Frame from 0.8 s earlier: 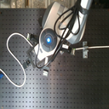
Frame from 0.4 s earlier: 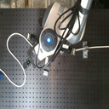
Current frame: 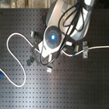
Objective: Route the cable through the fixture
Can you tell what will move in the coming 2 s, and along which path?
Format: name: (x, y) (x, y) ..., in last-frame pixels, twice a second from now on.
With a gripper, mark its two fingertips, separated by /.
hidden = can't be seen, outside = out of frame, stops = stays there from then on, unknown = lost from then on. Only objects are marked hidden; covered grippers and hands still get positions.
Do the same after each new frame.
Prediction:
robot's right gripper: (54, 44)/(55, 43) (63, 44)/(64, 43) (68, 44)/(69, 43) (65, 44)/(65, 43) (63, 43)/(63, 43)

